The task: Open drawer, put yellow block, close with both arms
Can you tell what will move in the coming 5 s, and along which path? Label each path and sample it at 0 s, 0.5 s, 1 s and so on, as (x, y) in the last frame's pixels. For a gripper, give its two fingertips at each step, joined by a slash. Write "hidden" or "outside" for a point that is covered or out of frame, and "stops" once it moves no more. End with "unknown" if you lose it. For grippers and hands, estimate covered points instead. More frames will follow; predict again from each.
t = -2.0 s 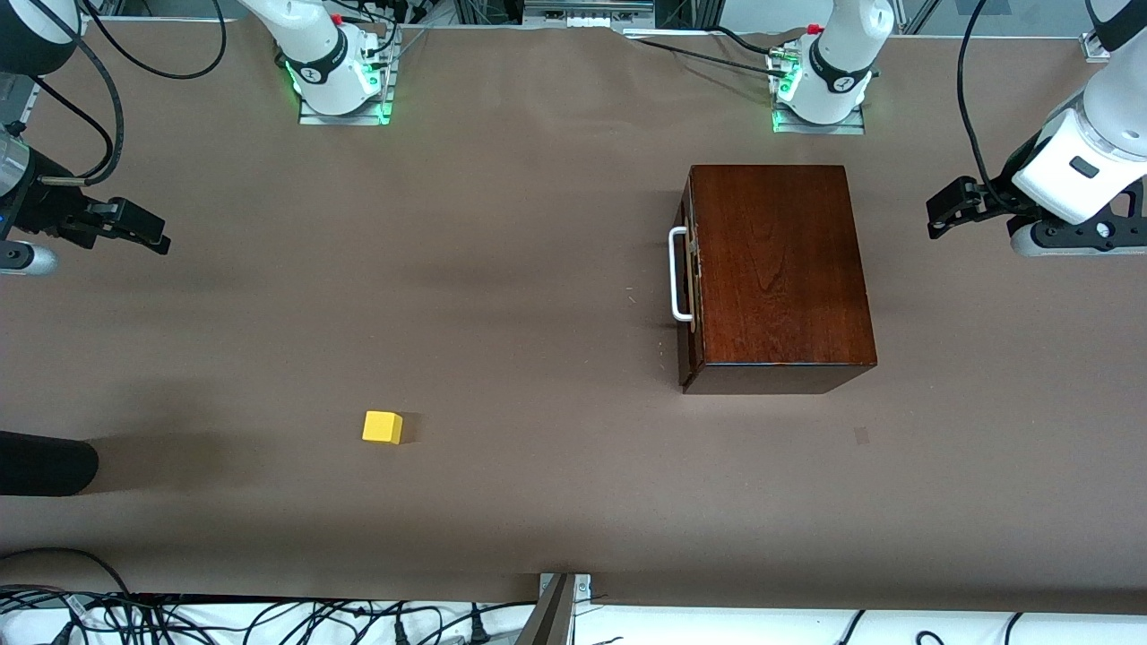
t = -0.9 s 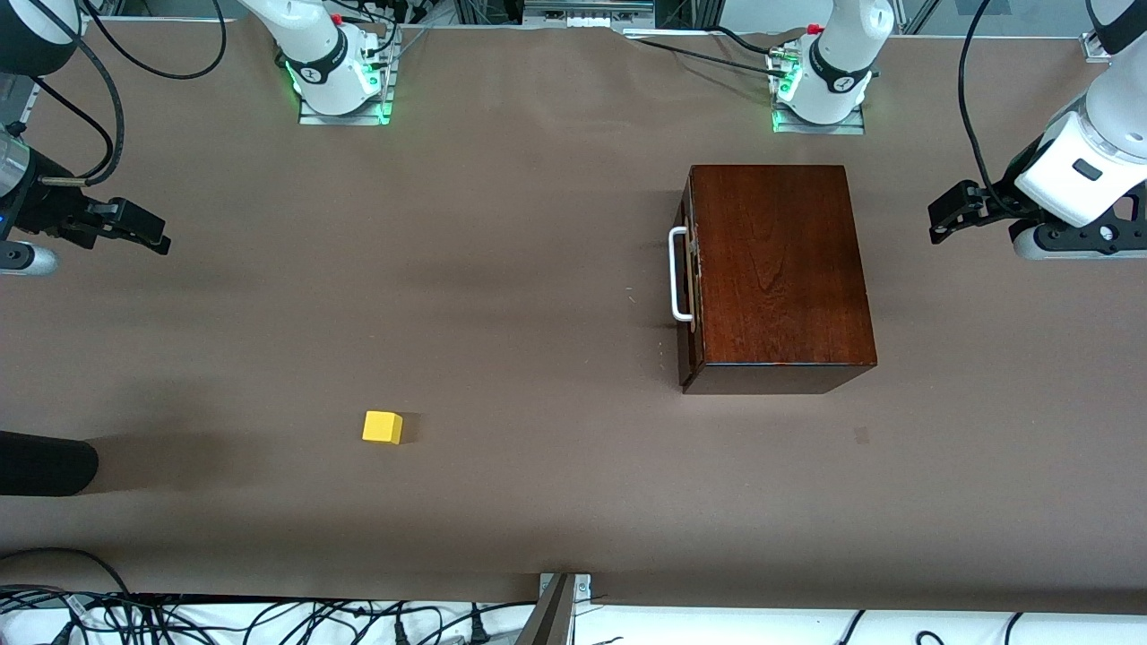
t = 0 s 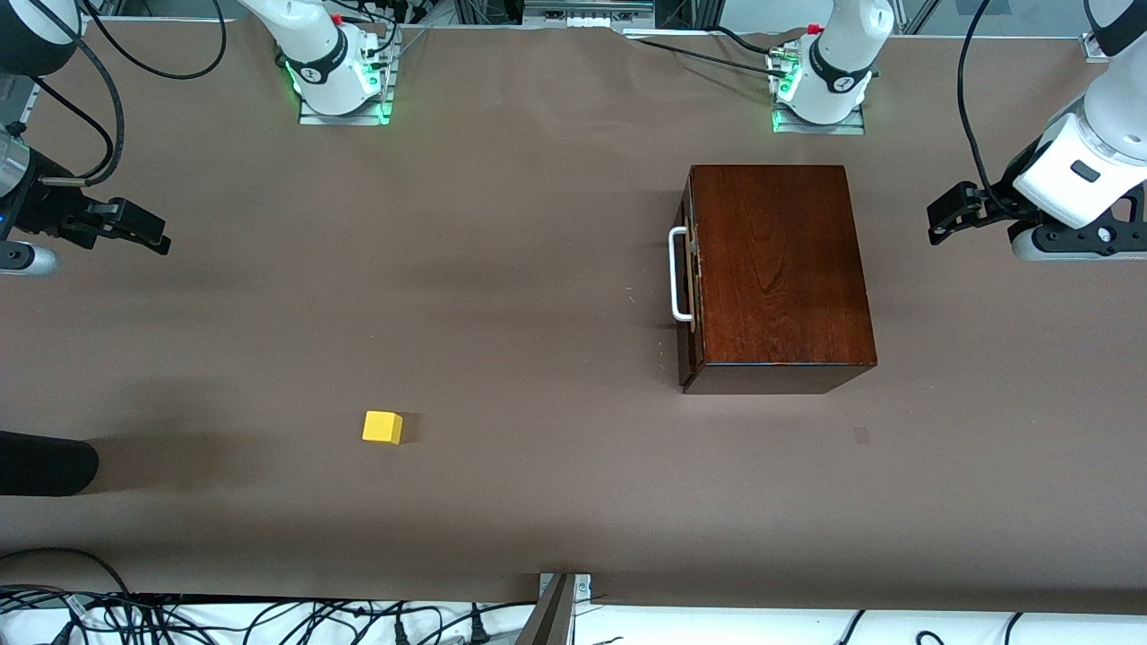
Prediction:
robot's left gripper: (935, 237)/(1009, 236) (932, 238)/(1005, 237) (931, 238)/(1005, 237) (922, 239)/(995, 239) (806, 241)/(875, 243) (686, 226)/(750, 224) (632, 244)/(690, 244) (626, 251)/(680, 252) stops

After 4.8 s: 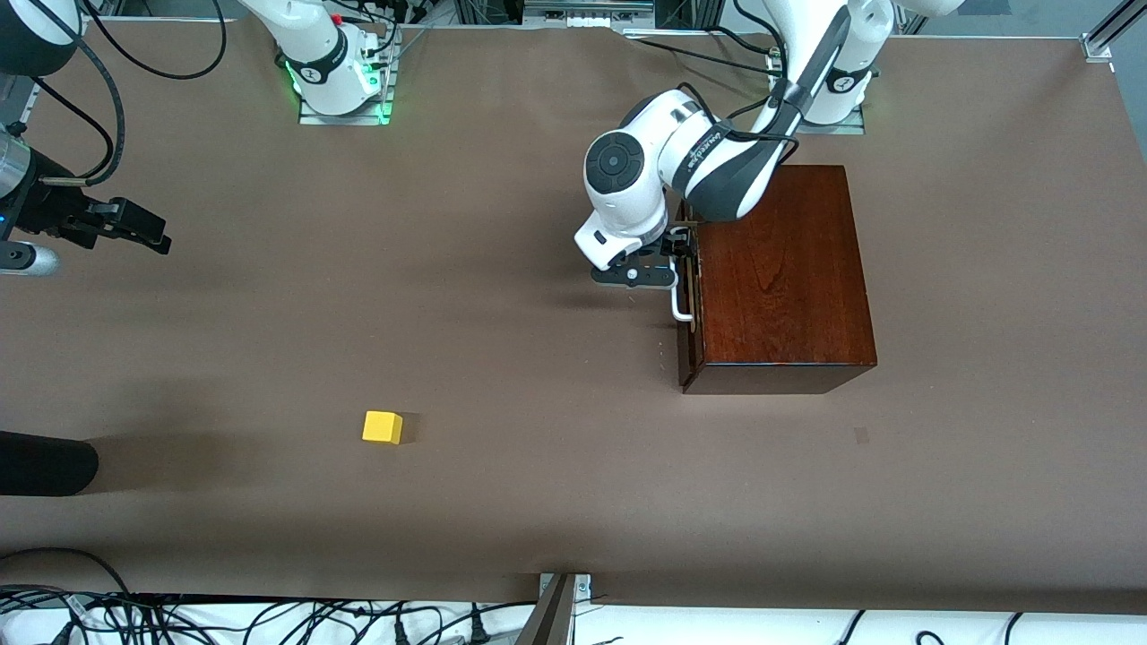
wooden drawer with white handle: (756, 276) (756, 276) (755, 276) (746, 276) (736, 276) (724, 276) (715, 276) (706, 276) (688, 276) (676, 276) (667, 276)
robot's left gripper: (626, 255)/(676, 257) (628, 261)/(677, 263) (624, 262)/(673, 263) (615, 263)/(664, 262) (604, 260)/(652, 259) (594, 260)/(642, 259) (585, 261)/(633, 259) (578, 261)/(626, 258) (563, 254)/(611, 250) (547, 244)/(595, 242) (546, 231)/(596, 231)

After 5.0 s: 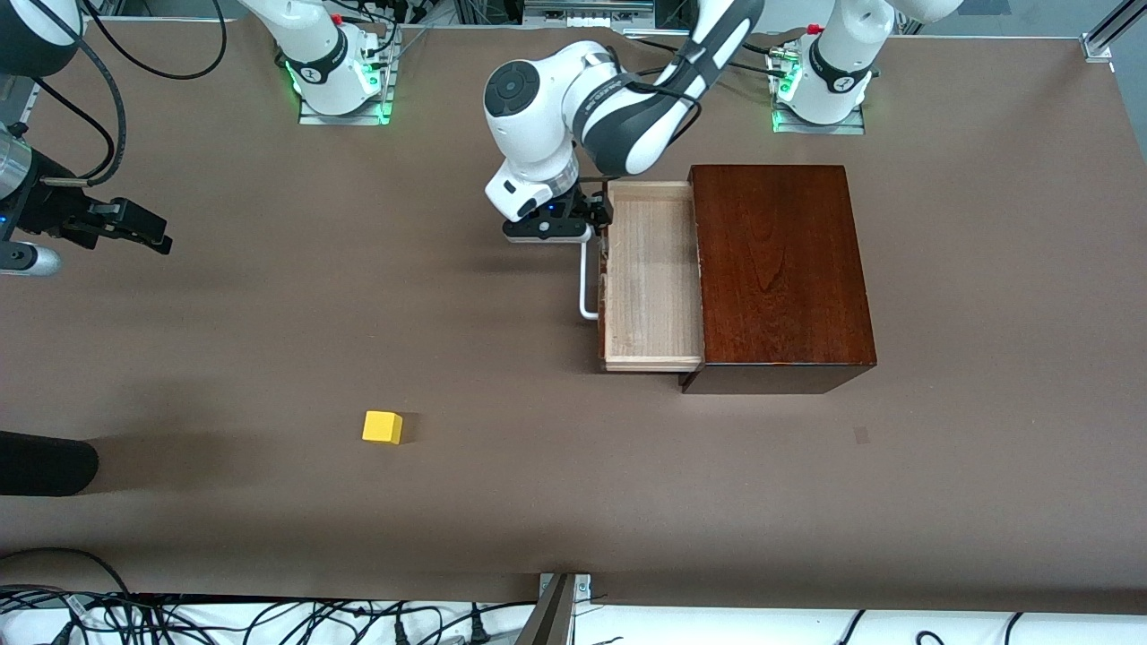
yellow block: (382, 426) (382, 426) (382, 426) (382, 426) (382, 426) (382, 426) (362, 408) (355, 347) (429, 244) (564, 197) (628, 202)
robot's left gripper: (547, 231)/(597, 231) (586, 208)/(643, 205) (705, 219)/(772, 212) (841, 213)/(913, 208) (914, 207)/(985, 202) (928, 214)/(999, 209) (983, 220)/(1057, 213) (975, 239)/(1049, 232) (953, 246)/(1029, 242) stops
robot's right gripper: (98, 242)/(166, 247) (158, 280)/(224, 280) (275, 325)/(336, 337) (309, 374)/(363, 389) (345, 415)/(392, 427) (358, 425)/(402, 436) (362, 431)/(390, 435) (304, 340)/(339, 345) (405, 235)/(437, 252) (567, 173)/(586, 200) (629, 187)/(635, 215)

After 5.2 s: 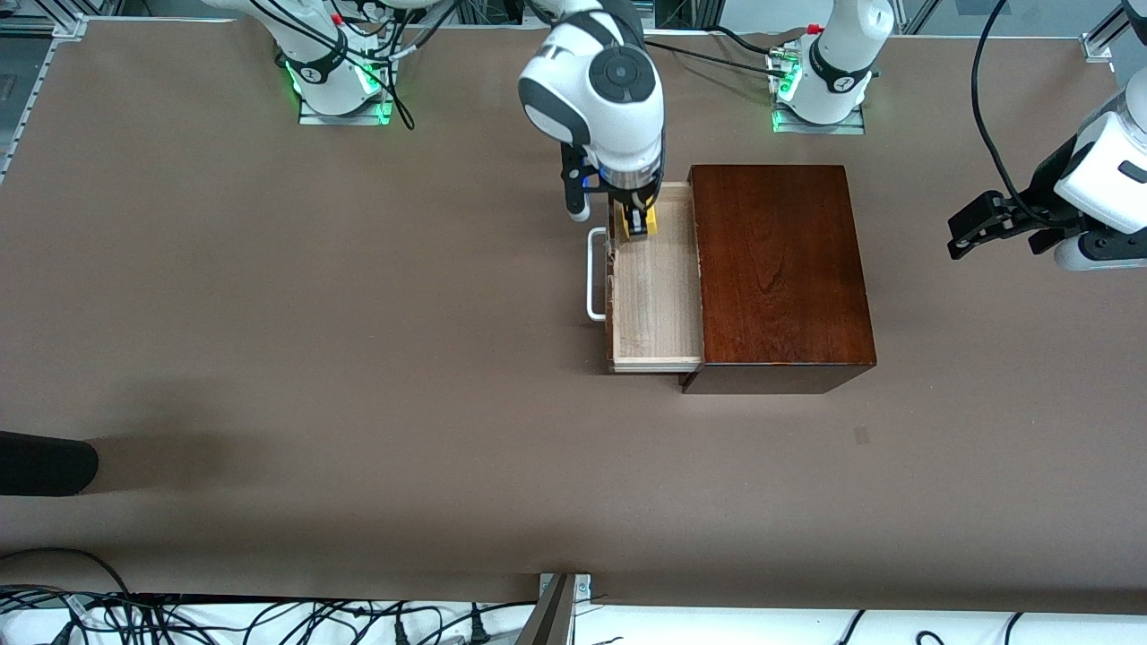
robot's left gripper: (954, 251)/(1030, 246) (956, 251)/(1032, 246) (959, 249)/(1036, 245) (904, 229)/(981, 232) (886, 253)/(957, 254) (787, 238)/(854, 222) (663, 215)/(713, 179) (568, 232)/(609, 194) (565, 248)/(582, 232) (561, 256)/(561, 255) (579, 273)/(579, 273)
robot's right gripper: (633, 204)/(637, 232) (634, 226)/(636, 253) (633, 212)/(636, 260) (552, 199)/(575, 251) (390, 235)/(440, 276) (232, 243)/(297, 265) (103, 250)/(172, 256) (89, 249)/(158, 252) stops

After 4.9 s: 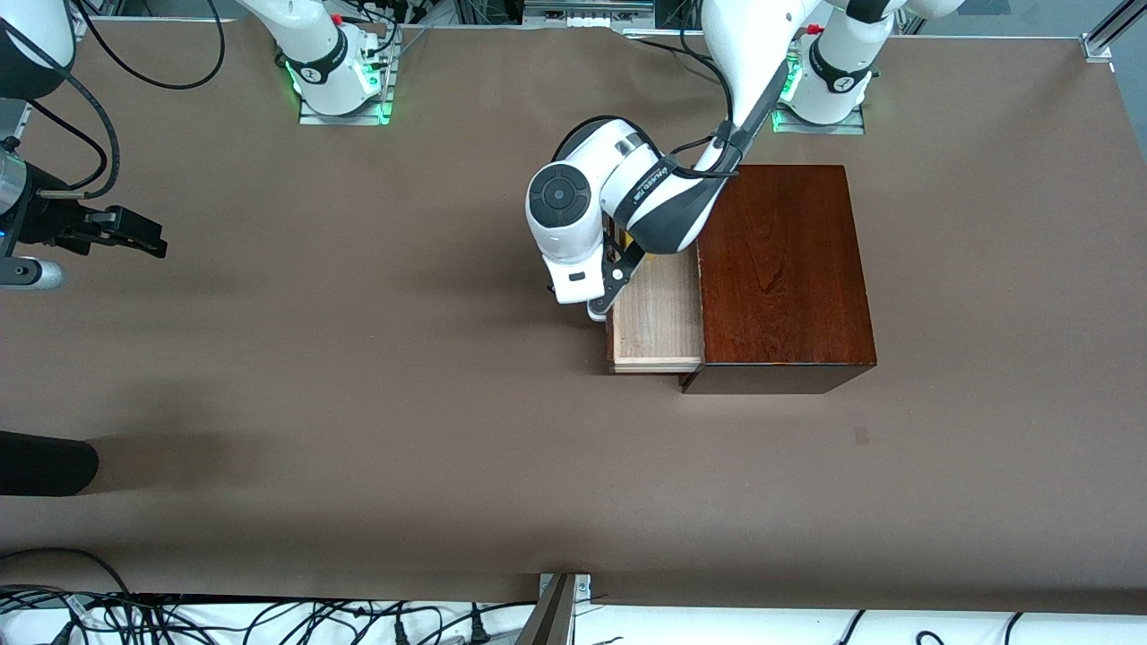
wooden drawer with white handle: (674, 276) (685, 276) (708, 276) (730, 276) (746, 276) (755, 276) stops
robot's left gripper: (578, 273)/(579, 273) (588, 274)/(588, 273) (602, 276)/(602, 276) (618, 283)/(618, 282) (665, 311)/(665, 310) (671, 316)/(671, 316) (636, 288)/(656, 269) (672, 309)/(718, 268) (776, 293)/(834, 261) (862, 274)/(927, 255) (940, 258)/(1011, 257)

